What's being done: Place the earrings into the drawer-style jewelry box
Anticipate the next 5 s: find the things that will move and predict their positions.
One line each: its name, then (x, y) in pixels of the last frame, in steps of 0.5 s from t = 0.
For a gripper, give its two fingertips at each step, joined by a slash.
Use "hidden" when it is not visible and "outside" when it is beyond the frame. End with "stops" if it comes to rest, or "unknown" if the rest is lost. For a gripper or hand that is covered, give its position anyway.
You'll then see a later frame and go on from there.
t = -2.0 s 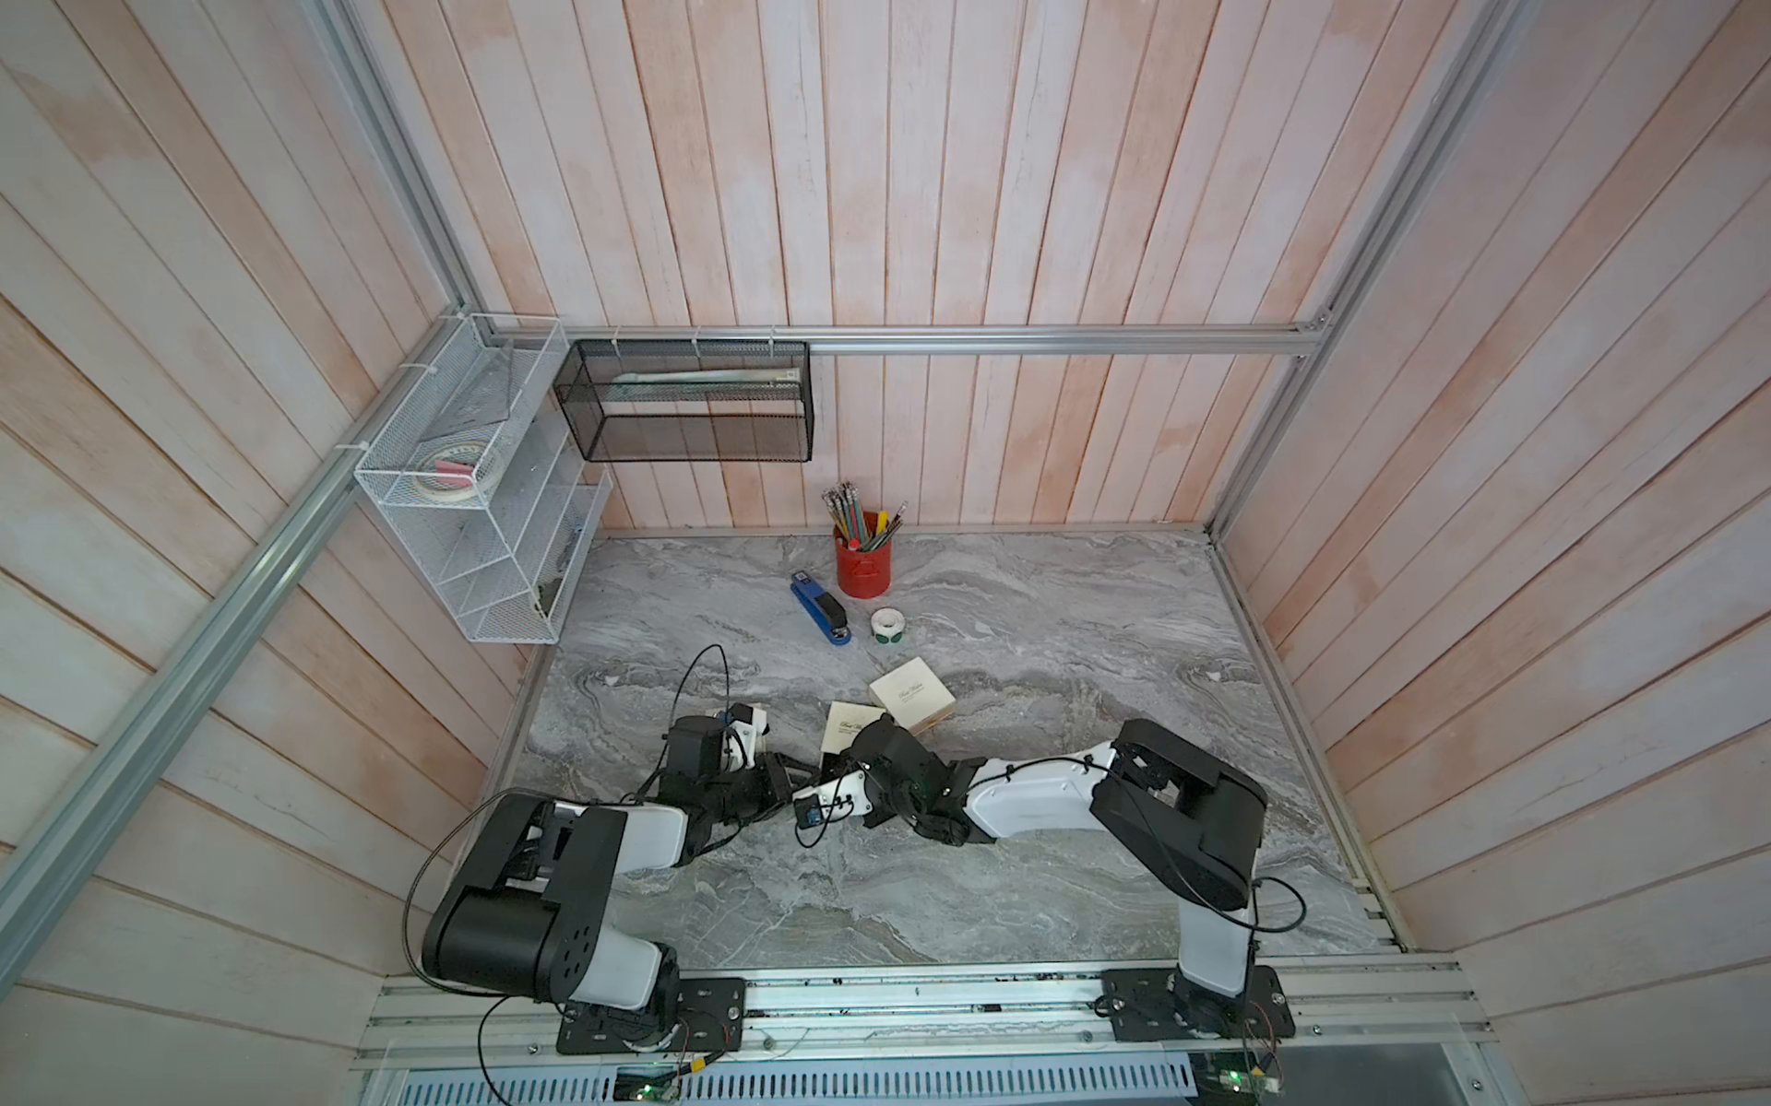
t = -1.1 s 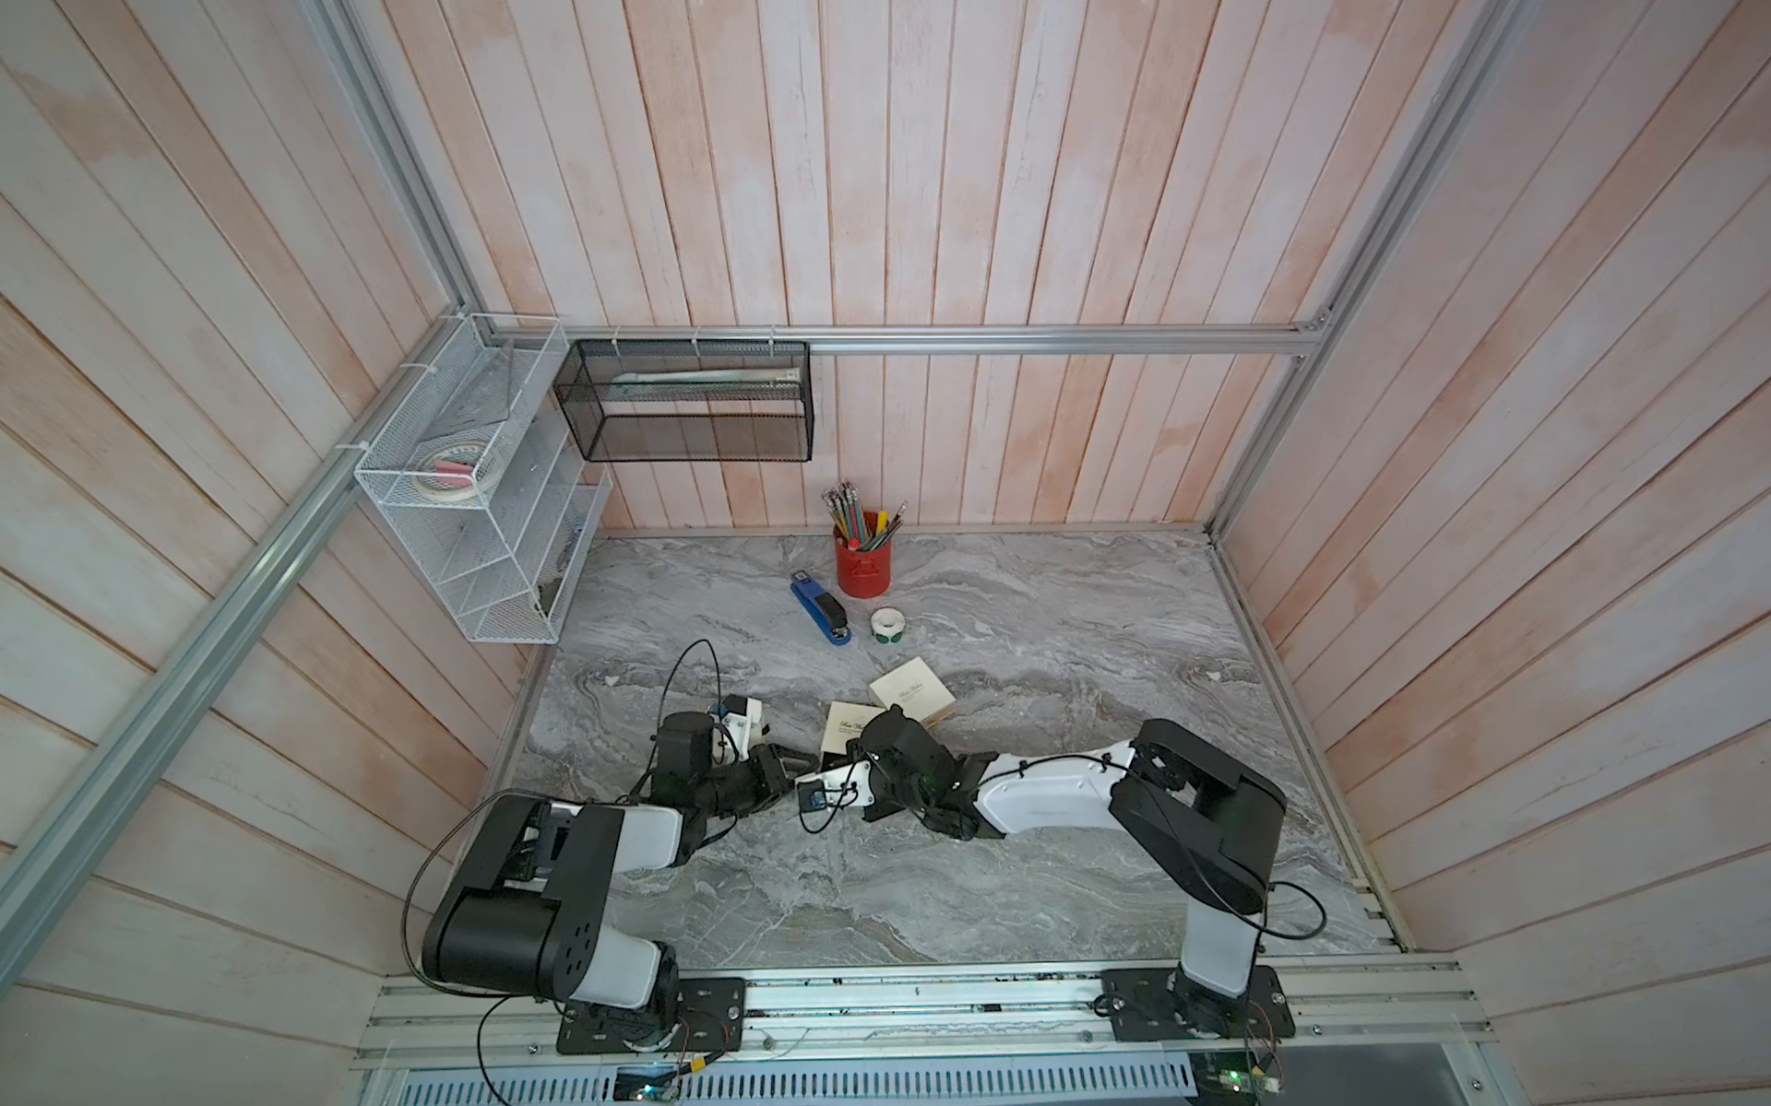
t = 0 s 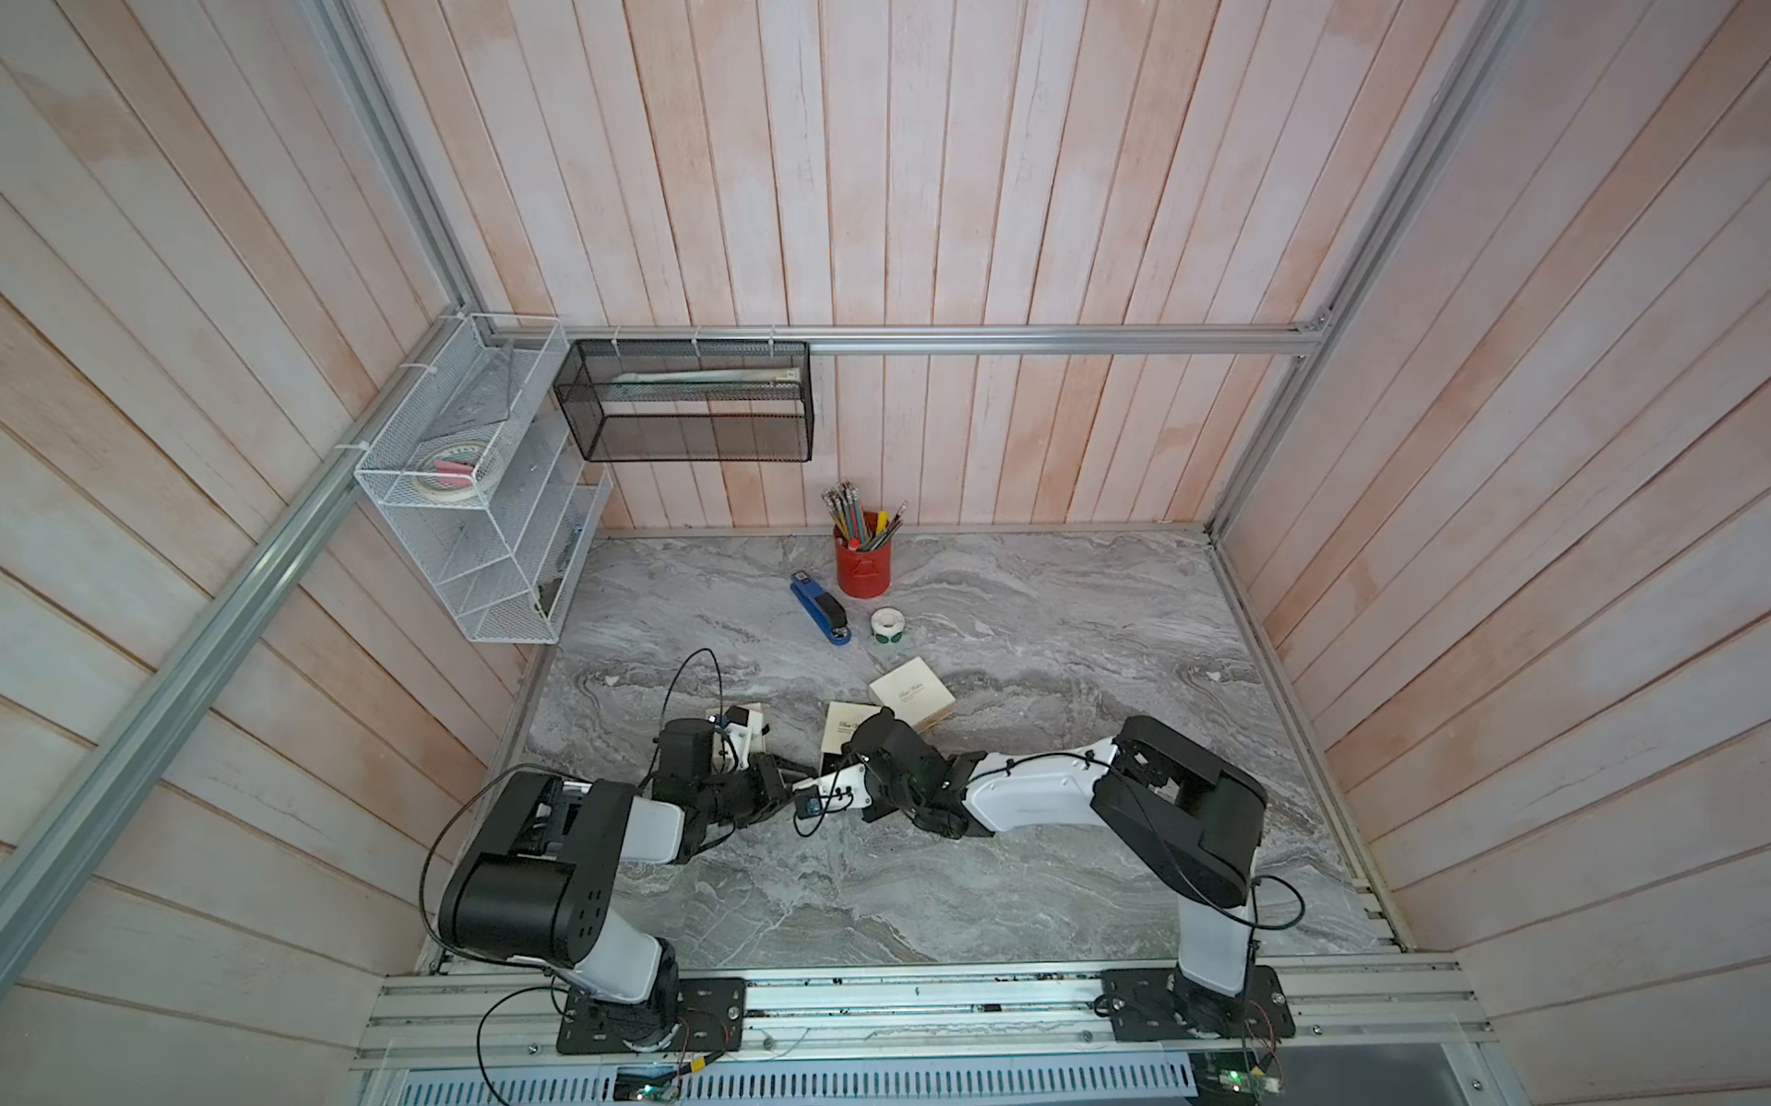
robot's left gripper: (808, 782)/(816, 775) (811, 777)/(819, 770) (816, 768)/(825, 762) (819, 768)/(826, 763) (821, 768)/(827, 763) (821, 768)/(827, 763) (821, 767)/(827, 763) (807, 746)/(815, 743) (813, 778)/(822, 774) stops
robot's right gripper: (841, 763)/(841, 763) (841, 765)/(841, 764) (841, 764)/(841, 764) (842, 768)/(842, 767) (844, 770)/(843, 770) (843, 770)/(842, 763) (849, 767)/(848, 758) (844, 713)/(844, 713) (827, 723)/(827, 723) (833, 755)/(834, 754) (832, 760)/(833, 760)

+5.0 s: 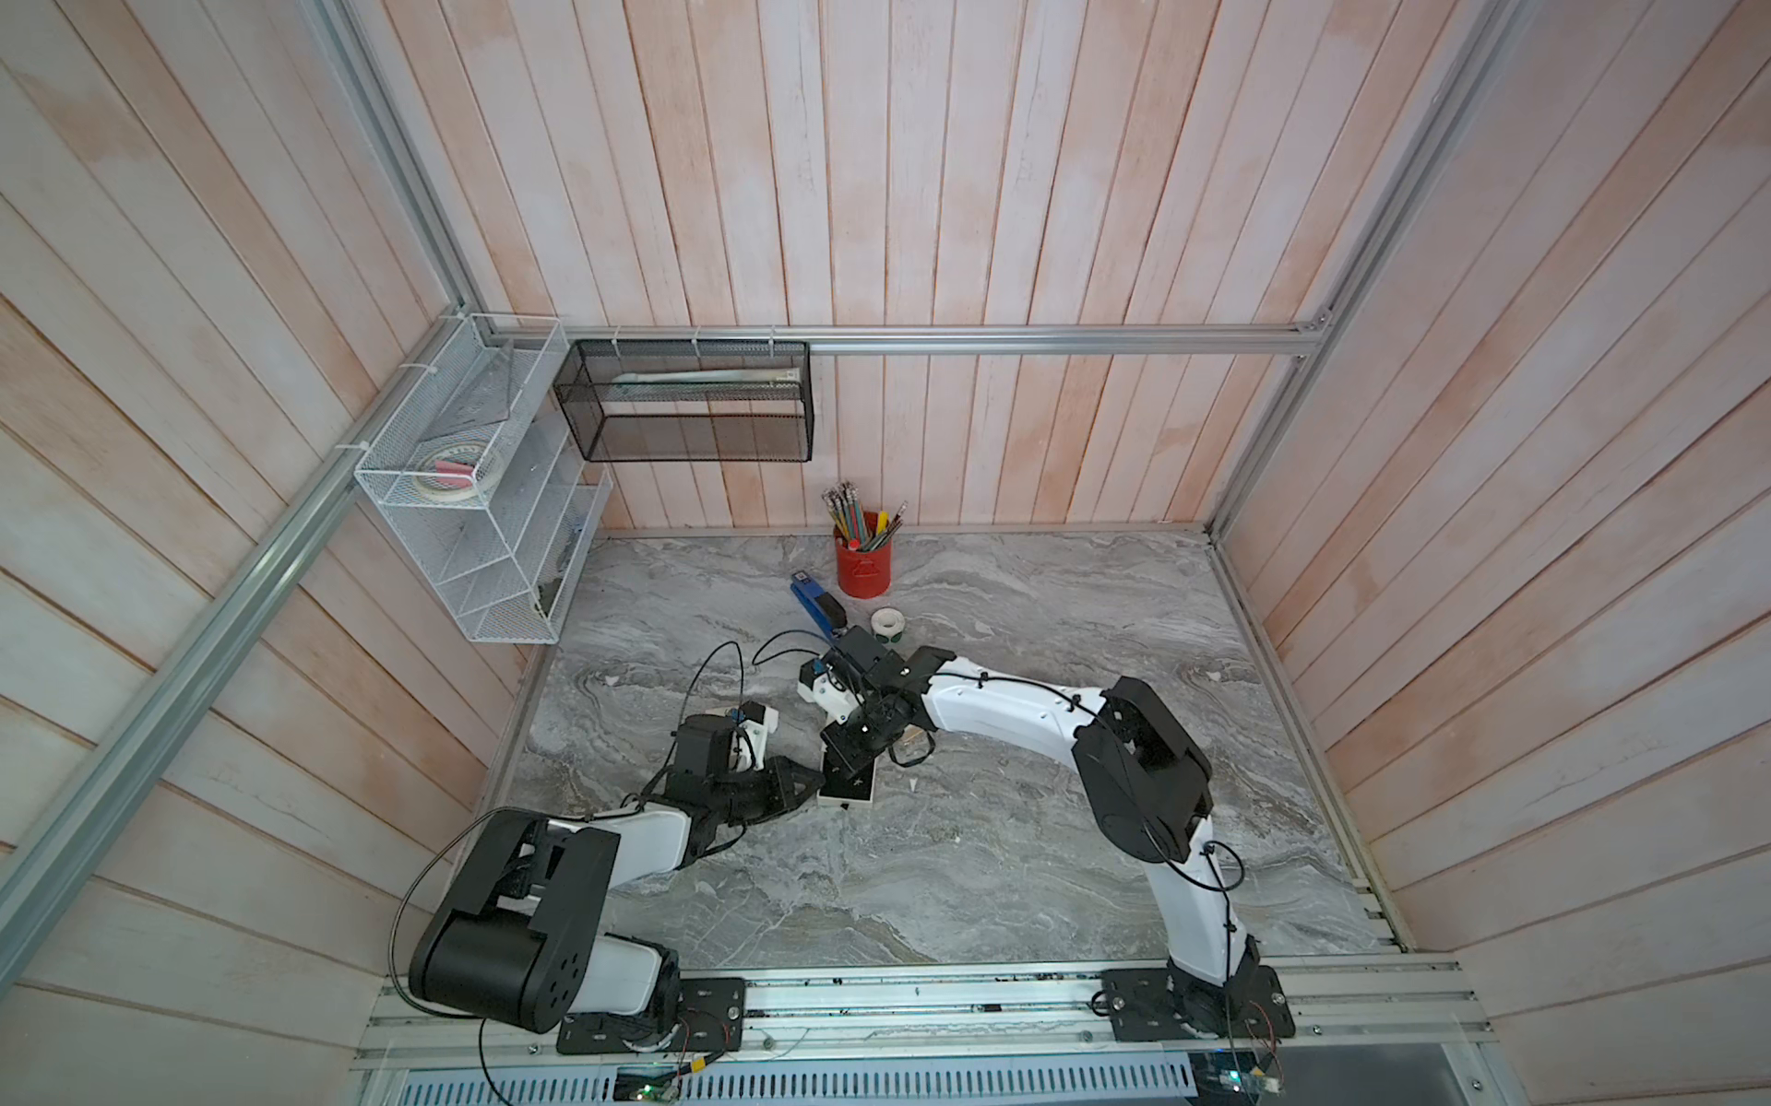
robot's left gripper: (816, 784)/(824, 780) (817, 783)/(824, 780) (817, 783)/(824, 779) (805, 730)/(824, 724) (790, 722)/(809, 716) (785, 726)/(804, 719) (788, 710)/(809, 703) (782, 714)/(808, 706) (799, 685)/(828, 677) (819, 696)/(845, 689) (819, 702)/(843, 695)
robot's right gripper: (832, 760)/(833, 760) (835, 766)/(835, 765) (834, 765)/(835, 765) (880, 705)/(880, 705) (879, 723)/(880, 723) (878, 720)/(878, 719) (881, 725)/(881, 724) (859, 704)/(860, 704) (889, 731)/(889, 731) (873, 810)/(874, 810) (862, 791)/(863, 791)

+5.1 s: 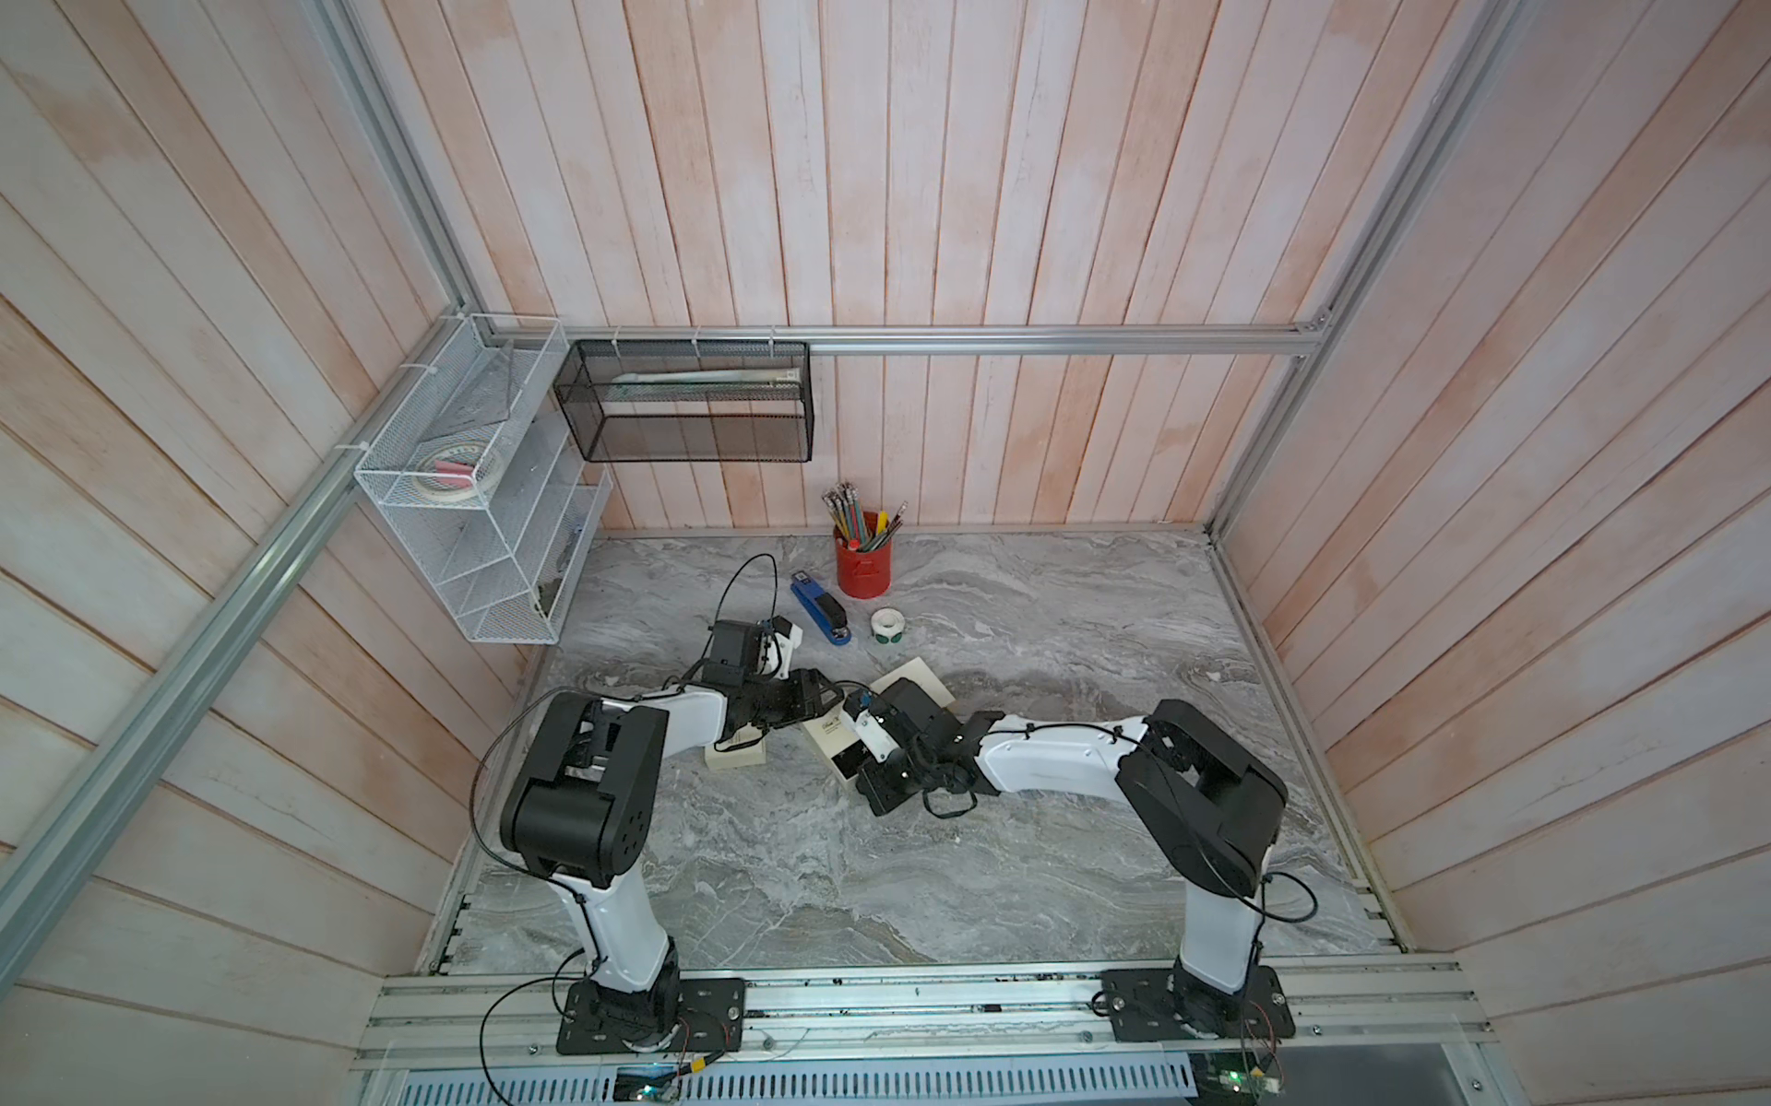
small cream drawer jewelry box: (844, 744) (830, 732) (811, 716) (803, 702) (805, 702) (805, 702) (797, 705) (782, 709) stops
large cream drawer jewelry box: (913, 697) (913, 697) (913, 697) (913, 697) hidden (913, 697) (913, 697) (913, 697) (905, 701) (868, 722) (855, 733)
robot's left gripper: (819, 702)/(843, 696) (817, 704)/(840, 697) (791, 679)/(816, 669) (767, 666)/(792, 652) (780, 634)/(816, 624) (862, 668)/(895, 663) (852, 675)/(886, 669) (828, 692)/(863, 685) (817, 685)/(851, 678) (808, 698)/(842, 690) (812, 700)/(848, 694)
robot's right gripper: (859, 786)/(860, 786) (841, 760)/(841, 760) (815, 740)/(816, 740) (808, 732)/(810, 731) (895, 662)/(916, 654) (949, 658)/(971, 658) (939, 666)/(969, 666) (925, 670)/(952, 669) (911, 678)/(931, 676) (860, 704)/(875, 697) (876, 709)/(897, 699)

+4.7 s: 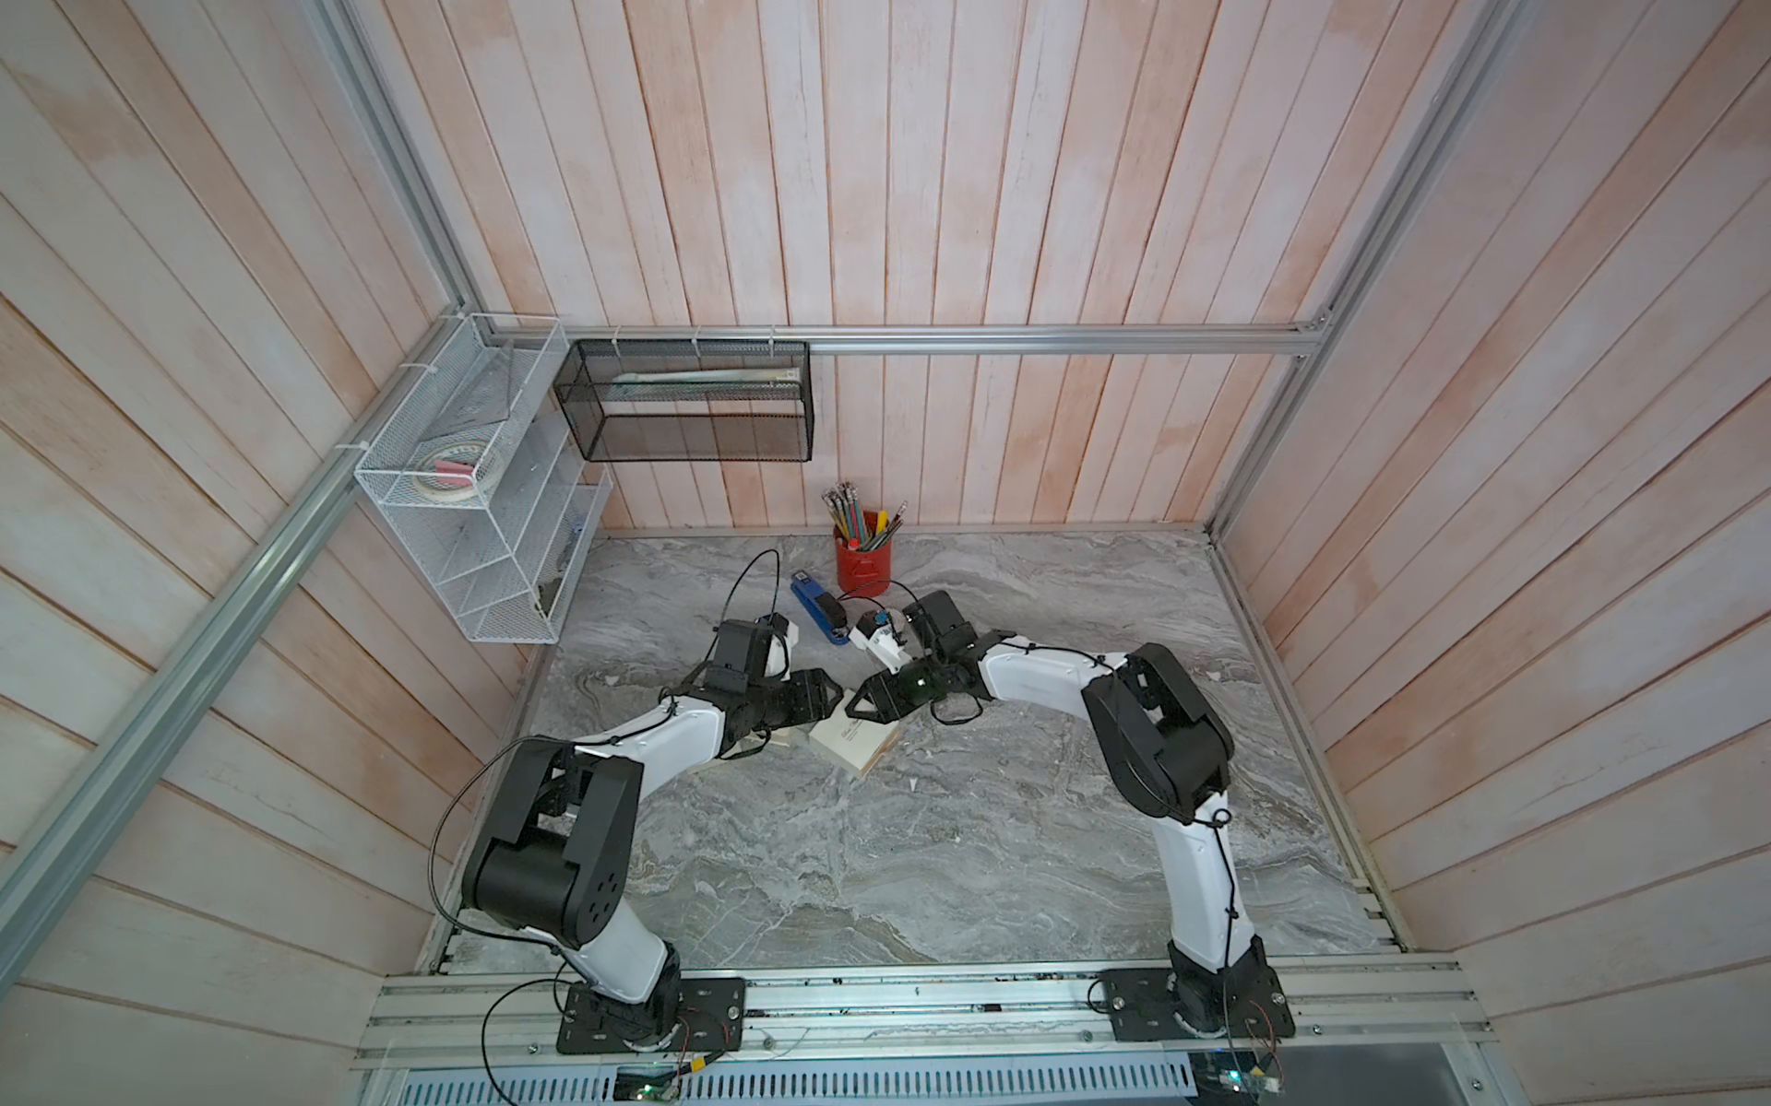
robot's left gripper: (807, 701)/(842, 694) (822, 701)/(858, 698) (829, 712)/(863, 710) (835, 708)/(861, 706) (836, 707)/(861, 706) (835, 707)/(860, 706) (835, 708)/(860, 706) (835, 708)/(860, 706) (835, 707)/(859, 706) (830, 698)/(864, 694) (849, 708)/(888, 709)
robot's right gripper: (848, 712)/(864, 704) (894, 716)/(915, 705) (887, 758)/(903, 749) (881, 754)/(893, 747) (882, 754)/(885, 753) (892, 760)/(892, 760) (911, 776)/(911, 776) (922, 786)/(922, 786) (927, 792)/(927, 792) (931, 783)/(938, 778) (979, 769)/(987, 766)

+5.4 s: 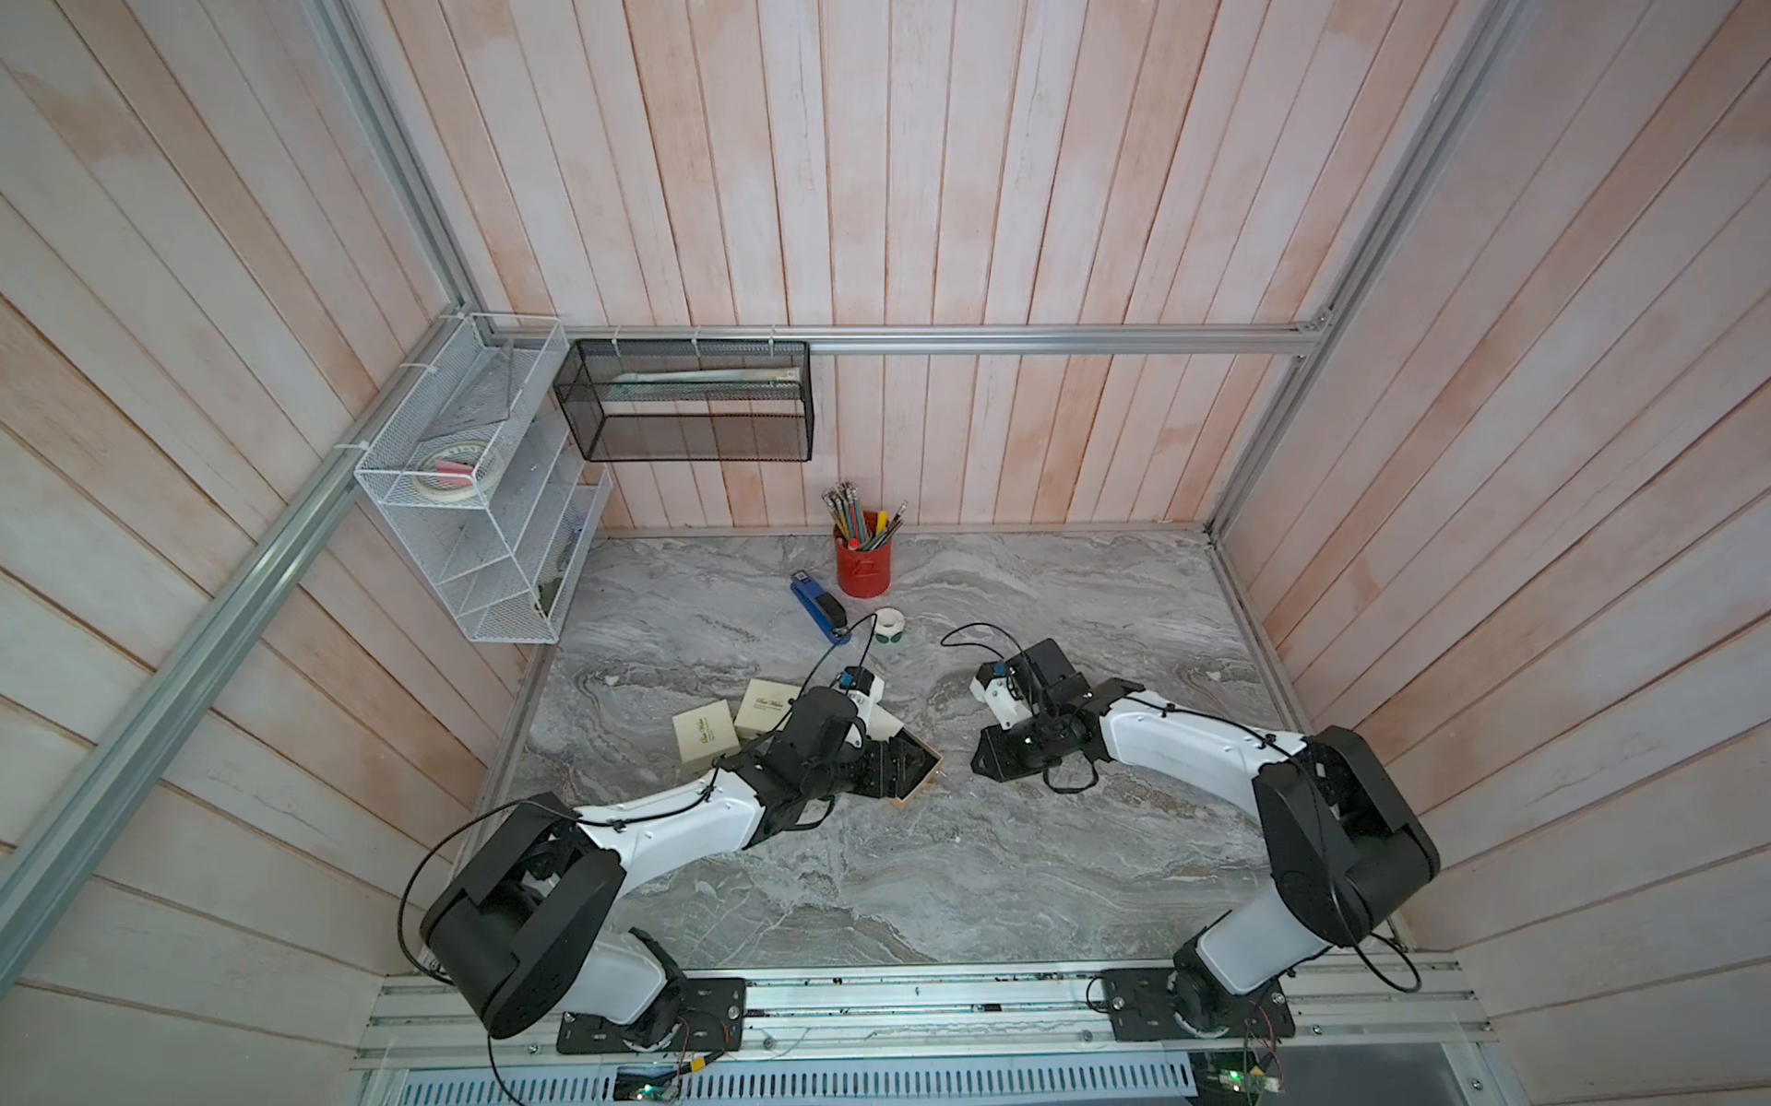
robot's right gripper: (974, 768)/(986, 765) (973, 763)/(985, 764) (967, 765)/(980, 767) (965, 774)/(977, 776) (961, 774)/(972, 776) (962, 772)/(969, 773) (965, 774)/(967, 774) (967, 774)/(968, 774) (941, 734)/(942, 734) (909, 739)/(909, 739) (902, 745)/(903, 745)

